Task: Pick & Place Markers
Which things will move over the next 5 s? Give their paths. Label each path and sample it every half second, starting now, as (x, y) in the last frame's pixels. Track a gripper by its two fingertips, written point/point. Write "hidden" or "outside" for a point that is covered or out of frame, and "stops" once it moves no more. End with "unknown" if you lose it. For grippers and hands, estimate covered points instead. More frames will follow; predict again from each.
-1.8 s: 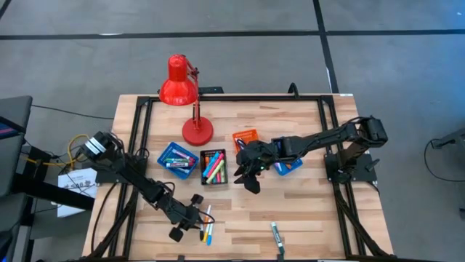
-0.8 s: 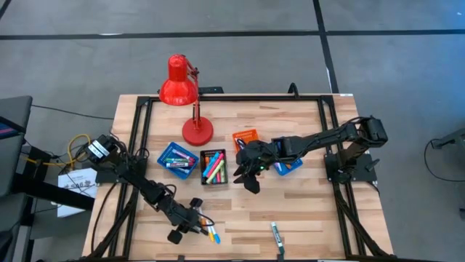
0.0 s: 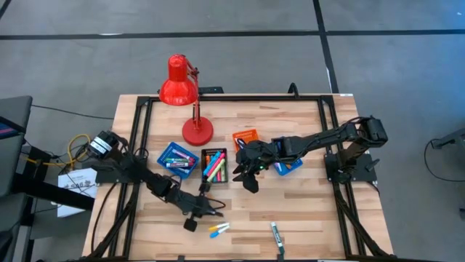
white marker with black cap: (214, 212) (219, 188) (217, 177) (217, 175) (217, 174) (241, 167) (280, 155) hidden hidden (286, 156) (286, 156)
robot's left gripper: (215, 213)/(215, 214) (217, 189)/(217, 191) (217, 175)/(217, 177) (216, 172)/(216, 174) (216, 172)/(216, 175) (215, 166)/(216, 174) stops
robot's right gripper: (233, 180)/(233, 174) (234, 186)/(232, 179) (218, 178)/(218, 171) (218, 179)/(217, 172) (217, 177)/(217, 174) (233, 165)/(234, 162) (284, 149)/(286, 147) (279, 155)/(283, 152) (254, 170)/(257, 165) (232, 217)/(231, 210) (222, 230)/(220, 224)

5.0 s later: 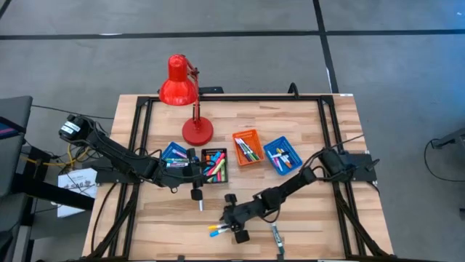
white marker with yellow cap: (219, 226) (219, 224) (236, 198) (266, 166) (279, 155) stops
white marker with blue cap: (219, 232) (222, 231) (222, 231) (222, 231) (222, 231) (222, 231) (222, 231) (223, 230) (223, 229) (254, 186) (278, 162)
robot's right gripper: (222, 229)/(220, 223) (223, 225)/(222, 220) (235, 203)/(235, 201) (272, 161)/(273, 159) (276, 158)/(279, 155) (247, 180)/(248, 173) (228, 230)/(225, 223) (224, 236)/(222, 230) (225, 229)/(225, 229) (251, 190)/(251, 189) (287, 163)/(289, 160)

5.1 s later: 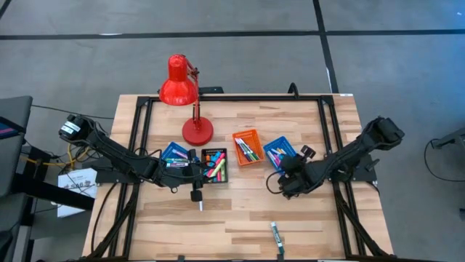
white marker with orange cap: (201, 201) (201, 201) (201, 201) hidden hidden hidden (193, 199) (205, 197) (213, 194) (213, 192) (217, 189)
robot's left gripper: (216, 169)/(217, 176) (212, 198)/(211, 204) (206, 205)/(203, 210) (203, 200)/(201, 205) (203, 201)/(203, 203) (194, 197)/(192, 204) (190, 194)/(189, 200) (202, 200)/(202, 201) (209, 194)/(209, 196) (211, 190)/(211, 192) (212, 189)/(212, 192)
robot's right gripper: (287, 162)/(290, 158) (264, 165)/(270, 158) (244, 171)/(248, 163) (244, 171)/(248, 164) (244, 171)/(248, 164) (244, 172)/(247, 165) (244, 173)/(247, 166) (226, 193)/(227, 185) (213, 199)/(213, 193) (212, 196)/(212, 192) (213, 193)/(213, 192)

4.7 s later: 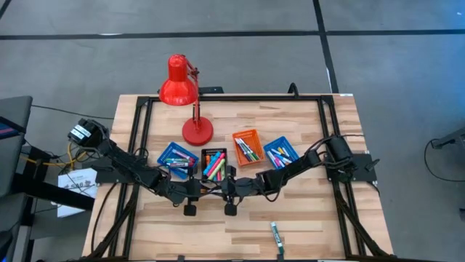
white marker with orange cap: (212, 191) (220, 188) (247, 175) (280, 156) (279, 154) stops
green dry-erase marker: (278, 238) (278, 238) (278, 238) (278, 238) (278, 238) (278, 238) (278, 238) (278, 238) (273, 235) (251, 215) (224, 183)
robot's left gripper: (211, 189)/(211, 192) (212, 187)/(212, 191) (213, 185)/(213, 191) (213, 185)/(213, 191) (213, 185)/(213, 191) (213, 185)/(213, 191) (213, 185)/(213, 191) (213, 185)/(213, 190) (213, 184)/(213, 190) (213, 184)/(213, 190) (204, 170)/(204, 176)
robot's right gripper: (212, 195)/(212, 192) (214, 194)/(214, 192) (241, 171)/(242, 170) (283, 153)/(285, 151) (278, 157)/(280, 154) (268, 183)/(271, 180) (282, 218)/(286, 216) (275, 233)/(278, 230) (272, 237)/(276, 233) (259, 229)/(260, 227) (217, 184)/(218, 182)

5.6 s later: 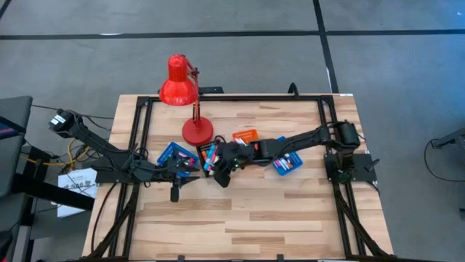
green dry-erase marker: (216, 162) (197, 147) (184, 155) stops
robot's left gripper: (200, 171)/(200, 177) (195, 169)/(195, 176) (194, 175)/(194, 175) (193, 176)/(193, 176) (182, 164)/(182, 164) (173, 160)/(173, 160) (168, 140)/(168, 140) (179, 150)/(179, 150) stops
robot's right gripper: (212, 168)/(213, 166) (193, 146)/(194, 144) (178, 157)/(179, 153) (186, 153)/(187, 145) (241, 146)/(244, 138) (275, 141)/(277, 134) (285, 141)/(286, 134) (288, 142)/(289, 137) (290, 145)/(291, 140) stops

